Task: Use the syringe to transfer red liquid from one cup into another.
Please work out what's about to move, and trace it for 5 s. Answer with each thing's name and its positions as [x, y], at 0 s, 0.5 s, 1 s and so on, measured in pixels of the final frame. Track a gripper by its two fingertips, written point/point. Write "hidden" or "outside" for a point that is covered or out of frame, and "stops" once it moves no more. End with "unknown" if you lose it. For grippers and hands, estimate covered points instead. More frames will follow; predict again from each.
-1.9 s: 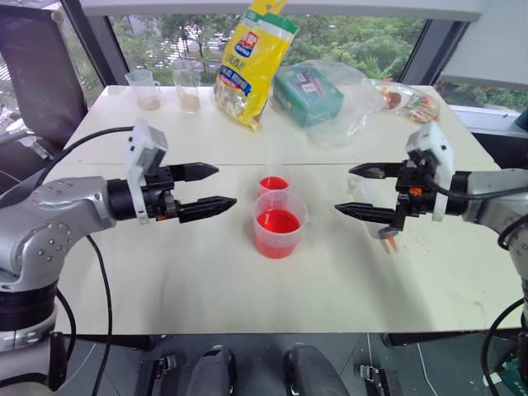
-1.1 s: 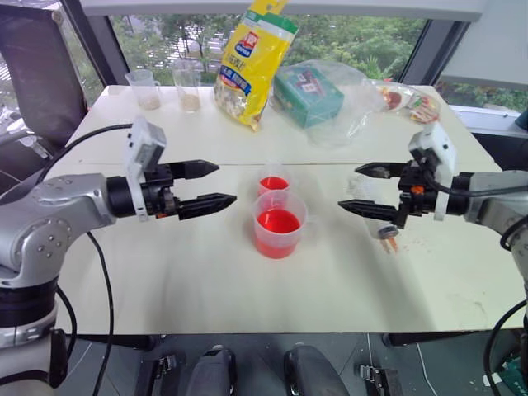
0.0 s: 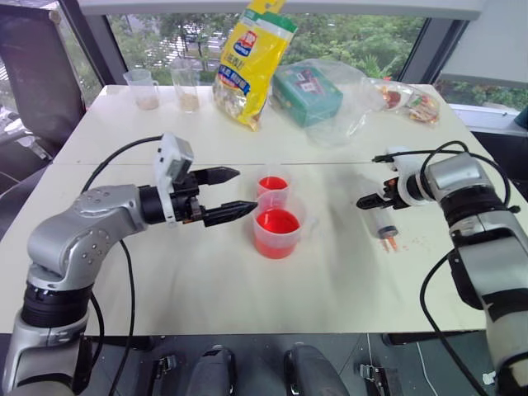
clear plastic syringe with orange tip: [373, 210] [382, 207] [309, 97] [280, 178] [276, 189] [280, 191] [284, 193] [285, 191] [283, 184] [286, 147] [288, 110]
left gripper: [241, 172]/[258, 204] [237, 170]/[255, 202] [229, 132]/[246, 162] [234, 111]/[252, 144] [253, 122]/[266, 154] [278, 141]/[285, 158] [283, 150]/[287, 155] [280, 145]/[285, 150] [279, 137]/[284, 142] [254, 134]/[265, 148] [230, 130]/[246, 155]
right gripper: [383, 192]/[356, 204] [382, 191]/[361, 199] [315, 76]/[288, 85] [284, 161]/[262, 175] [279, 169]/[258, 187] [283, 172]/[262, 190] [286, 175]/[266, 192] [287, 176]/[267, 193] [287, 176]/[268, 193] [289, 140]/[270, 153] [292, 104]/[272, 113]

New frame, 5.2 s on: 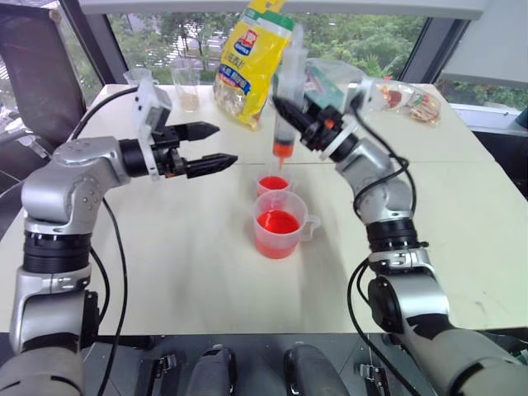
clear plastic syringe with orange tip: [290, 95] [281, 124] [276, 129] [278, 132] [277, 135] [277, 132] [278, 125] [278, 117] [315, 133] [374, 210] [369, 213]
left gripper: [220, 129]/[238, 158] [256, 86]/[276, 116] [273, 80]/[294, 108] [281, 84]/[293, 95] [280, 88]/[288, 93] [272, 93]/[282, 101] [251, 101]/[266, 118] [231, 110]/[250, 134] [226, 134]/[245, 161] [229, 157]/[248, 184] [229, 165]/[248, 193]
right gripper: [293, 89]/[272, 97] [285, 116]/[265, 125] [280, 120]/[259, 130] [281, 123]/[261, 135] [281, 122]/[261, 134] [280, 116]/[259, 128] [281, 108]/[260, 119] [282, 100]/[261, 110] [318, 116]/[296, 125] [376, 190]/[354, 199] [374, 190]/[346, 200]

